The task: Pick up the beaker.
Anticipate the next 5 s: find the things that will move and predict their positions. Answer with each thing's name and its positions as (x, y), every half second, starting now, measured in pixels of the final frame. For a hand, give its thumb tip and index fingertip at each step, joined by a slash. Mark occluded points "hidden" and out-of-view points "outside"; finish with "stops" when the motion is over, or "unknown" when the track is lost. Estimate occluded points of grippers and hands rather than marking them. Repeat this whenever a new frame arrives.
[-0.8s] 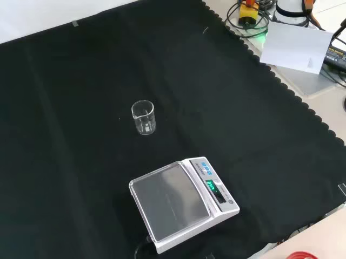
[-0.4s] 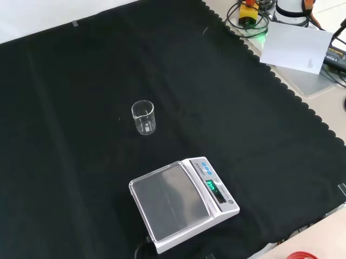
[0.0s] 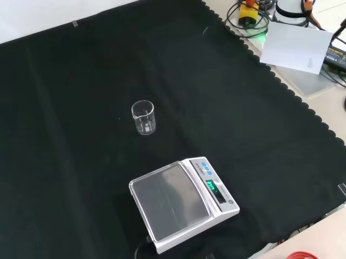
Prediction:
clear glass beaker: (144, 118) (144, 118) (144, 118) (144, 118) (144, 118) (144, 118) (144, 118) (147, 117) (150, 114) (149, 109) (145, 100)
white five-fingered robot hand: outside (178, 32)/(127, 11) (184, 47)/(132, 31) (182, 68)/(130, 60) (175, 85)/(123, 84) (170, 101)/(120, 105) (171, 109)/(124, 116) (164, 118)/(133, 121) (161, 126)/(140, 123) (158, 123)/(141, 117) (155, 116)/(138, 110)

